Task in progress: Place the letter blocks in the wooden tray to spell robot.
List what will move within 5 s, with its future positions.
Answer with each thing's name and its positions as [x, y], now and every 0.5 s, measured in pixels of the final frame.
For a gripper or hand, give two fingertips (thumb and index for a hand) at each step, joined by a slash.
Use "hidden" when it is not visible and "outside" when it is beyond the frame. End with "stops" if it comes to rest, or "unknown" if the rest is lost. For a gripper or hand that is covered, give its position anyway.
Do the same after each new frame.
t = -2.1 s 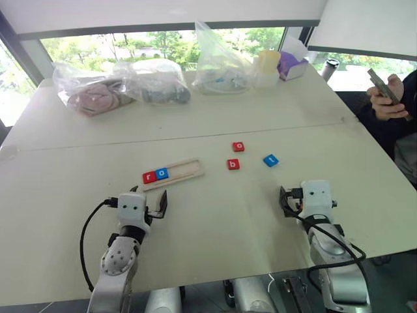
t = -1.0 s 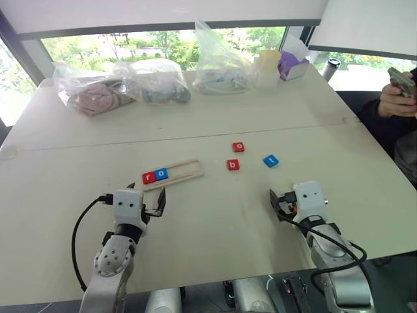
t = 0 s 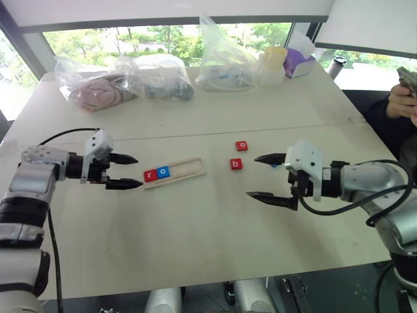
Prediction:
wooden tray: [175, 173] [176, 171] [178, 170] [179, 170] [180, 172] [186, 177] [202, 190] [216, 204] [221, 211] [220, 213] [214, 214]
red letter r block: [150, 175] [152, 174] [154, 173] [155, 173] [156, 174] [163, 178] [177, 189] [189, 204] [194, 209] [193, 211] [188, 213]
blue letter o block: [163, 172] [165, 171] [166, 170] [167, 170] [168, 171] [175, 176] [190, 188] [203, 202] [208, 208] [207, 210] [201, 212]
smartphone: [410, 81] [409, 89] [408, 98] [406, 96] [400, 96] [401, 96] [401, 96] [401, 96] [402, 96] [400, 95] [393, 91]
left gripper: [139, 162]/[143, 184] [149, 163]/[151, 186] [155, 164]/[157, 186] [156, 164]/[159, 186] [157, 166]/[160, 186] [165, 170]/[166, 191] [180, 180]/[181, 203] [191, 193]/[193, 218] [196, 198]/[198, 225] [193, 198]/[195, 230] [177, 194]/[179, 224]
right gripper: [246, 193]/[254, 160] [242, 192]/[251, 158] [239, 189]/[250, 156] [239, 188]/[251, 156] [240, 188]/[251, 155] [238, 188]/[250, 155] [238, 188]/[250, 155] [238, 190]/[250, 157] [237, 190]/[250, 158] [236, 191]/[249, 158] [230, 181]/[243, 154]
hand on the left: [415, 76]/[409, 92] [414, 84]/[407, 99] [413, 91]/[405, 107] [412, 89]/[403, 105] [408, 88]/[397, 104] [409, 88]/[398, 105] [409, 88]/[398, 105] [409, 88]/[399, 105] [410, 88]/[400, 105] [408, 87]/[398, 104] [400, 82]/[389, 100]
hand on the right: outside [416, 102]/[410, 110] [416, 105]/[411, 113] [416, 104]/[410, 111] [416, 104]/[411, 108] [416, 104]/[411, 108] [416, 104]/[411, 108] [416, 104]/[411, 108] [416, 104]/[412, 108] [416, 103]/[411, 107] [414, 98]/[403, 102]

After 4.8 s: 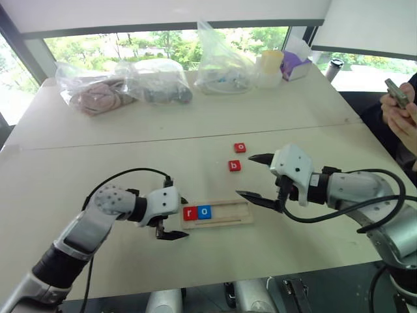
wooden tray: [217, 215] [210, 213] [208, 212] [207, 212] [207, 212] [207, 212] [208, 212] [208, 212] [212, 212] stops
red letter r block: [190, 213] [184, 214] [181, 213] [180, 213] [180, 213] [180, 213] [181, 213] [182, 213] stops
blue letter o block: [204, 212] [197, 211] [194, 211] [194, 211] [194, 211] [194, 211] [195, 211] [196, 211] stops
red letter b block: [235, 166] [227, 164] [223, 162] [223, 162] [222, 161] [252, 162] [274, 179] [278, 196] [283, 202] stops
red letter o block: [240, 148] [232, 146] hidden hidden hidden hidden [228, 144] [229, 144] [233, 145] stops
smartphone: [397, 94] [385, 87] [380, 84] [379, 83] [376, 84] [377, 85] [380, 85] [379, 86] [389, 90] stops
left gripper: [188, 203]/[190, 234] [159, 180]/[164, 210] [152, 166]/[160, 195] [157, 161]/[167, 189] [154, 161]/[166, 188] [161, 164]/[170, 193] [167, 164]/[173, 194] [166, 164]/[173, 194] [166, 164]/[173, 194] [168, 164]/[175, 194] [171, 166]/[179, 196]
right gripper: [235, 191]/[248, 158] [223, 167]/[236, 148] [213, 162]/[228, 149] [210, 166]/[225, 155] [216, 164]/[224, 157] [246, 165]/[255, 158] [267, 182]/[278, 174] [270, 197]/[281, 191] [265, 191]/[283, 172] [279, 217]/[285, 187] [283, 218]/[283, 187]
hand on the left: [405, 85]/[394, 102] [393, 79]/[382, 96] [388, 75]/[377, 92] [387, 75]/[376, 92] [383, 76]/[373, 93] [385, 76]/[375, 93] [393, 80]/[378, 93] [389, 77]/[377, 95] [398, 80]/[386, 98] stops
hand on the right: [416, 102]/[408, 105] [412, 92]/[396, 98] [406, 89]/[391, 94] [402, 89]/[390, 93] [399, 90]/[387, 94] [402, 92]/[388, 94] [405, 93]/[391, 95] [404, 94]/[390, 96] [413, 99]/[400, 101] stops

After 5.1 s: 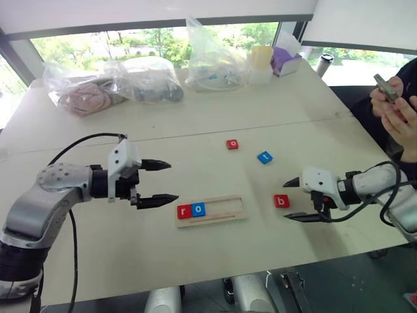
red letter b block: [281, 201] [281, 201] [269, 192] [242, 198] [222, 204] [213, 207] stops
red letter o block: [233, 144] [232, 145] [231, 145] [231, 145] [231, 145] [231, 145] [231, 145] [231, 145] [231, 145] [226, 145] [242, 159]
right gripper: [283, 216]/[283, 186] [278, 214]/[278, 193] [267, 199]/[266, 185] [241, 205]/[239, 190] [222, 210]/[220, 195] [213, 214]/[211, 198] [211, 223]/[206, 194] [218, 165]/[227, 147] [222, 147]/[235, 137] [218, 148]/[229, 140] [232, 162]/[244, 152]

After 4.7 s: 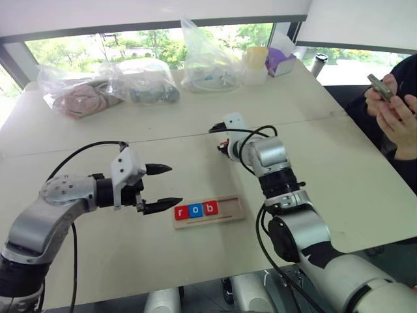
red letter o block: [225, 145] [254, 168] [282, 192] [293, 198] [293, 198] [281, 199] [252, 202] [229, 204] stops
smartphone: [381, 88] [381, 87] [382, 87] [390, 89] [390, 89] stops
left gripper: [173, 169]/[183, 199] [175, 167]/[185, 196] [177, 164]/[187, 193] stops
right gripper: [218, 147]/[228, 140] [242, 172]/[255, 159] [266, 197]/[283, 178] [287, 211]/[291, 182] [290, 212]/[284, 184] [282, 210]/[276, 188] [253, 211]/[250, 192] [230, 211]/[229, 197] [230, 217]/[226, 193] [230, 213]/[225, 184] [230, 210]/[225, 181]
hand on the left: [390, 76]/[379, 96] [390, 75]/[380, 96] [390, 75]/[380, 95] [399, 79]/[388, 98] [399, 82]/[387, 98] [396, 83]/[385, 100] [394, 81]/[384, 99] stops
hand on the right: [407, 96]/[392, 98] [407, 95]/[393, 97] [408, 95]/[393, 97] [416, 99]/[402, 99] [415, 99]/[401, 100] stops

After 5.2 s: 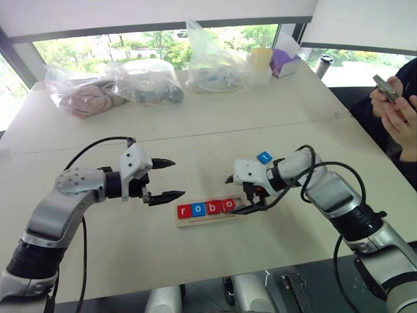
blue letter t block: [265, 158] [265, 158] [265, 158] [265, 158] [264, 158] [263, 157] [265, 157] [268, 162] [283, 186] [288, 199] [288, 201]
right gripper: [229, 212]/[225, 183] [228, 208]/[224, 179] [233, 202]/[231, 174] [235, 203]/[234, 175] [229, 201]/[229, 173] [243, 170]/[252, 145] [255, 158]/[272, 146] [261, 164]/[272, 157] [274, 186]/[287, 181] [281, 202]/[293, 192] [290, 210]/[294, 188]
hand on the left: [394, 78]/[384, 98] [395, 79]/[386, 98] [394, 78]/[384, 97] [396, 79]/[384, 98] [397, 83]/[382, 96] [397, 81]/[382, 96] [400, 82]/[385, 96] stops

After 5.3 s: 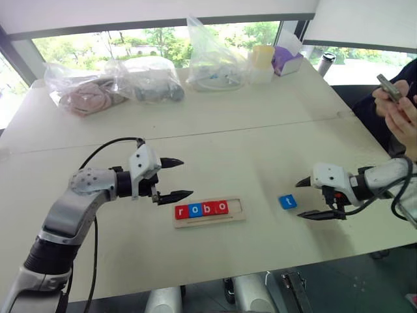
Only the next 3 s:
blue letter t block: [287, 202] [282, 200] [276, 197] [251, 198] [239, 202] [236, 205] [235, 207]
left gripper: [184, 163]/[194, 192] [183, 162]/[193, 191] [182, 162]/[192, 191] [181, 164]/[191, 192] [180, 169]/[189, 199] [178, 173]/[186, 205] [177, 171]/[185, 202]
right gripper: [296, 215]/[295, 186] [286, 212]/[284, 189] [278, 205]/[276, 190] [252, 205]/[250, 191] [241, 210]/[239, 195] [238, 213]/[237, 197] [236, 217]/[233, 192]

